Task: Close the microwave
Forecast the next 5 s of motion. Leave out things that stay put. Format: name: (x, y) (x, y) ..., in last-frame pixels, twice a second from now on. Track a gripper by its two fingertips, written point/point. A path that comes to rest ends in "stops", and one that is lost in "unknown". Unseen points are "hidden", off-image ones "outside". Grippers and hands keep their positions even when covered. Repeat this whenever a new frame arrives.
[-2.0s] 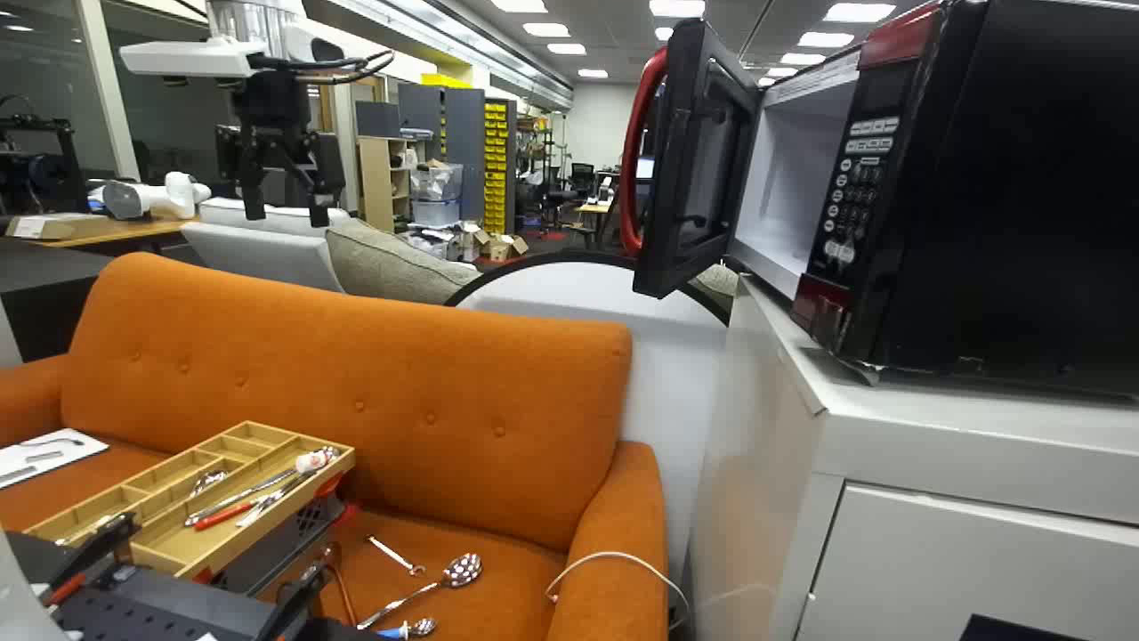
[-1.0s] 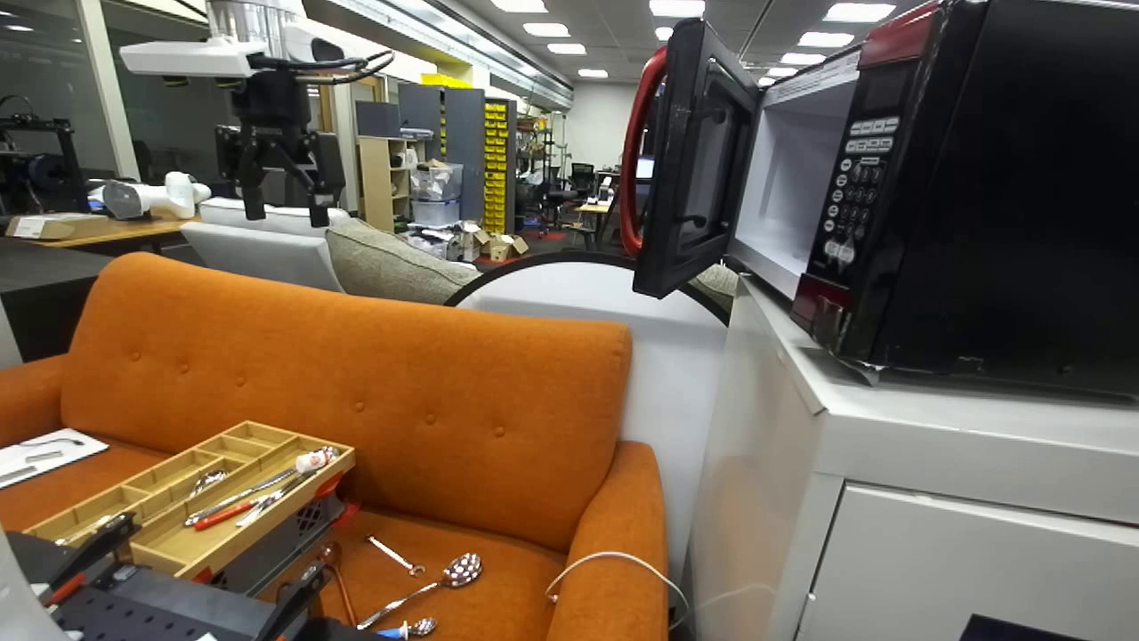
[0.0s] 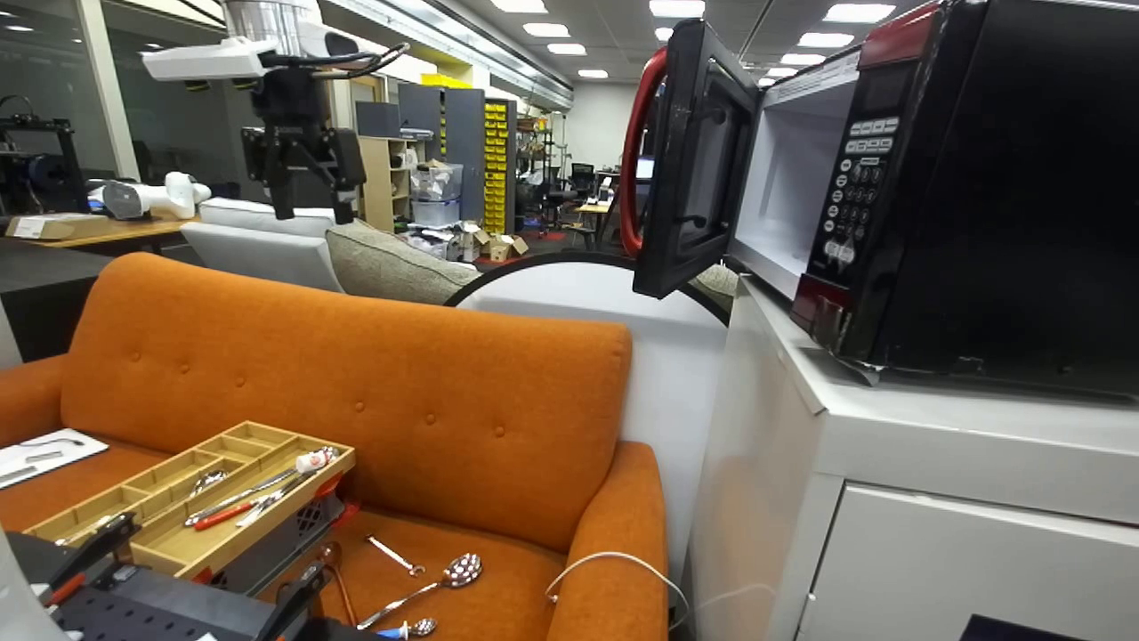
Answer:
gripper: (343, 224)/(287, 220) (426, 214)/(383, 214) (440, 209)/(404, 208) (509, 221)/(489, 222) (530, 208)/(523, 209) (558, 171)/(557, 172) (569, 137)/(590, 133) (584, 160)/(616, 148) (608, 166)/(639, 153) (636, 167)/(655, 158) (665, 169)/(673, 165)

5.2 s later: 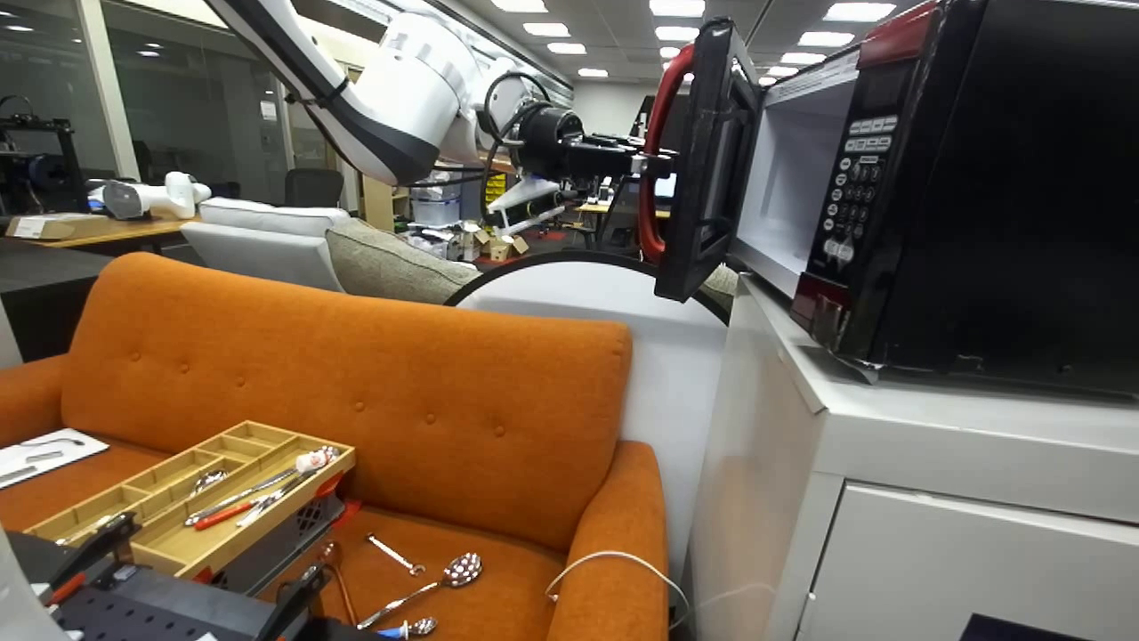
red and black microwave door: (707, 160) (735, 165) (768, 170) (784, 173) (791, 175) stops
gripper: (669, 170)/(677, 166) (707, 174)/(718, 170) (744, 183)/(758, 177) (768, 192)/(783, 185) (771, 199)/(788, 193) (774, 201)/(795, 196) (787, 217)/(811, 212) (776, 221)/(803, 215) (744, 204)/(787, 189) (685, 155)/(710, 137) (602, 153)/(614, 133)

